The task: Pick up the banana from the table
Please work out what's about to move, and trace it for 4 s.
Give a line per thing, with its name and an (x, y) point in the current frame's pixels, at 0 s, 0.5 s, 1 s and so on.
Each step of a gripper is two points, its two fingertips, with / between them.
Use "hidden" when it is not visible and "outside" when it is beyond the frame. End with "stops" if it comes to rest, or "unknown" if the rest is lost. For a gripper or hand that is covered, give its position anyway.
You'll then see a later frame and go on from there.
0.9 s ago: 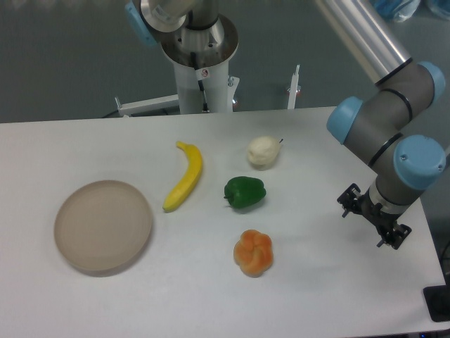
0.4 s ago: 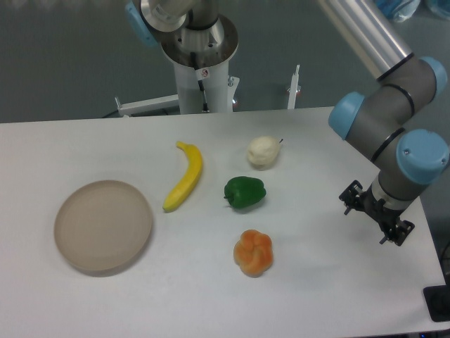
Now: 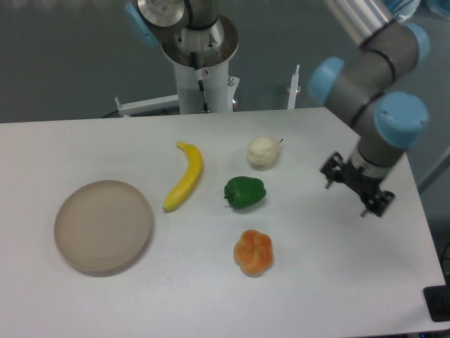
yellow banana: (187, 177) (187, 177) (187, 177) (187, 177) (193, 178) (198, 179) (225, 181) (283, 186) (316, 189)
gripper: (366, 213)/(333, 188) (285, 193)/(255, 169) (220, 195)/(192, 173) (202, 199)/(171, 182) (193, 199)/(172, 187) (192, 196)/(189, 194) (214, 203)/(211, 201) (280, 202)/(279, 202) (324, 211)/(322, 209)

